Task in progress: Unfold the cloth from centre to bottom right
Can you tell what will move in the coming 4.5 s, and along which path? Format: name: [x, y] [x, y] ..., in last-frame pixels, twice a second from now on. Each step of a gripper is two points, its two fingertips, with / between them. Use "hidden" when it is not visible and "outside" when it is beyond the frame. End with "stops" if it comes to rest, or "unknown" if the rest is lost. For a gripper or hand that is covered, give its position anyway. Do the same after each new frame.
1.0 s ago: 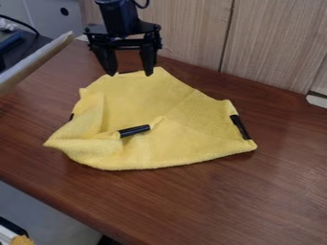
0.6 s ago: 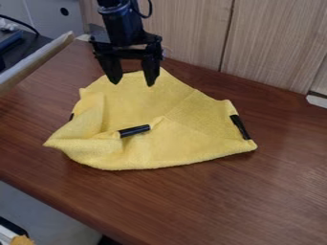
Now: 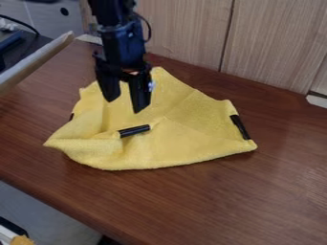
yellow cloth: [148, 123] [148, 123] [148, 124] [148, 124] [149, 125] [149, 126] [147, 136] [147, 151] [146, 155] [146, 155]
black robot gripper: [111, 101]/[138, 113] [114, 123]/[137, 138] [127, 135]/[137, 142] [130, 136]/[134, 140] [138, 136]/[142, 140] [151, 164]/[153, 169] [159, 207]/[162, 214] [156, 227]/[158, 239] [154, 216]/[157, 243] [155, 198]/[158, 237]

